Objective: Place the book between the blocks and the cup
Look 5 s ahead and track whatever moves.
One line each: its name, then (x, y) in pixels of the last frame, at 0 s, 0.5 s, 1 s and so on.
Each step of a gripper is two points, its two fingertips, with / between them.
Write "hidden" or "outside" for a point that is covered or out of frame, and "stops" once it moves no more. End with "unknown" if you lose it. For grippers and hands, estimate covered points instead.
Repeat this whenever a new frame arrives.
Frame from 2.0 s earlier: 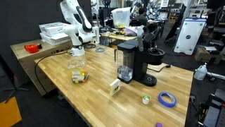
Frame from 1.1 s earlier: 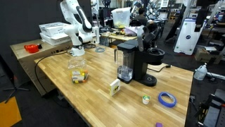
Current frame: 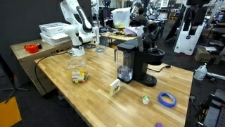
gripper: (185, 30)/(191, 34) (182, 32)/(189, 37) (174, 33)/(186, 37) (158, 33)/(171, 37) (157, 34)/(170, 38) (140, 42)/(157, 44) (138, 43)/(155, 46) (138, 44)/(154, 47) (130, 50)/(144, 54) (124, 61)/(137, 66) (123, 61)/(135, 66)

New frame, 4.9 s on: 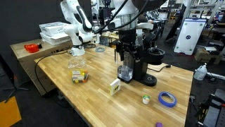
gripper: (123, 61)/(135, 66) (121, 60)/(134, 65) (114, 64)/(124, 69) (112, 67)/(122, 73) (112, 67)/(121, 73) (115, 75)/(124, 80) (117, 78)/(125, 84) (116, 78)/(125, 84) (114, 77)/(122, 83) (112, 80)/(119, 86) (112, 81)/(119, 86)

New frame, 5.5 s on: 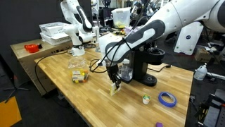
small white and yellow book: (115, 87) (115, 84) (114, 79) (120, 79) (129, 82) (138, 84) (143, 90) (137, 92) (138, 96) (144, 99) (151, 101)
gripper: (115, 85)/(118, 88) (115, 84)/(116, 84) (113, 76)/(114, 77) (118, 73)/(119, 74) (126, 73)/(127, 74) (136, 80)/(137, 82) (144, 87)/(146, 89) (137, 89)/(138, 91) (137, 93)/(138, 95) (143, 97)/(144, 100) (151, 98)/(151, 101)

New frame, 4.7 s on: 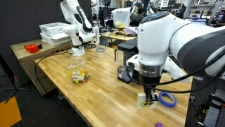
small white and yellow book: (147, 101) (153, 101) (152, 102) (151, 103) (150, 105) (150, 106) stops
gripper: (147, 98)/(147, 100) (153, 98)/(154, 100) (152, 99)/(153, 101) (150, 101)/(151, 103) (150, 102)/(151, 104) (151, 104)/(151, 106) (150, 104)/(151, 107) (149, 101)/(152, 110) (147, 97)/(152, 111) (140, 88)/(146, 103) (154, 81)/(162, 98)

